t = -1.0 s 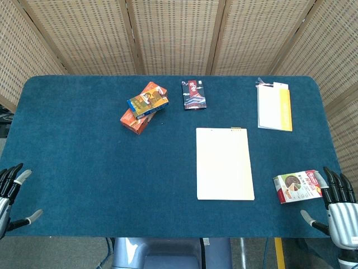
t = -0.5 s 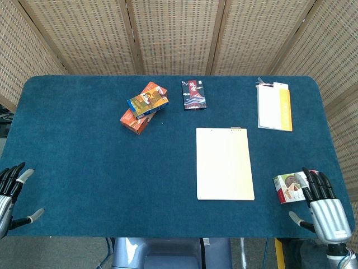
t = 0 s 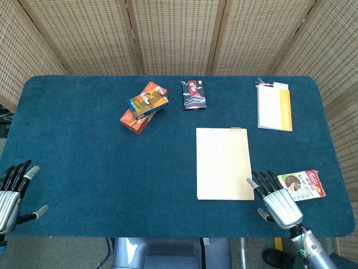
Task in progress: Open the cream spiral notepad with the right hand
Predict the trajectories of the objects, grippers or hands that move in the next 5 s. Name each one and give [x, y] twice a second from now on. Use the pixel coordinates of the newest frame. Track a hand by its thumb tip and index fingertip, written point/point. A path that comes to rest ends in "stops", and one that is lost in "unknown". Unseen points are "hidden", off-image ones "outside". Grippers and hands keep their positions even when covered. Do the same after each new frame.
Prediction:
cream spiral notepad: [224, 164] [224, 164] [224, 164] [224, 164] [223, 162] [221, 159] [219, 156] [219, 155] [219, 152] [218, 153] [213, 166]
right robot hand: [258, 210]/[247, 179] [249, 203]/[234, 179] [242, 203]/[227, 181] [241, 200]/[225, 179] [239, 197]/[224, 177] [236, 192]/[221, 171] [232, 187]/[217, 164] [226, 180]/[211, 158] [225, 175]/[213, 158] [225, 173]/[214, 160] [228, 183]/[216, 171]

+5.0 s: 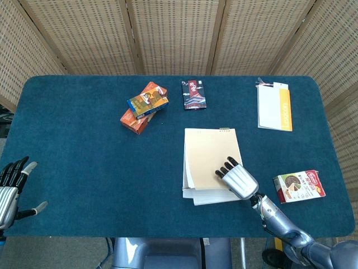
cream spiral notepad: [213, 166] [208, 189] [212, 205] [213, 206] [212, 200] [210, 188] [209, 174] [209, 163] [208, 157] [205, 159] [202, 161]
left robot hand: [47, 202]/[36, 163] [48, 203]/[37, 163] [48, 203]/[38, 163] [49, 203]/[39, 164] [48, 202]/[38, 163] [48, 200]/[38, 161] [48, 197]/[37, 157] [47, 192]/[36, 153] [48, 188]/[37, 149] stops
right robot hand: [228, 183]/[216, 171] [227, 204]/[216, 195] [234, 219]/[222, 211] [235, 215]/[223, 204] [233, 198]/[221, 180] [230, 172]/[223, 149] [229, 145]/[228, 124] [231, 121]/[234, 102] [228, 107]/[232, 89] [214, 93]/[230, 64] [213, 80]/[233, 46]

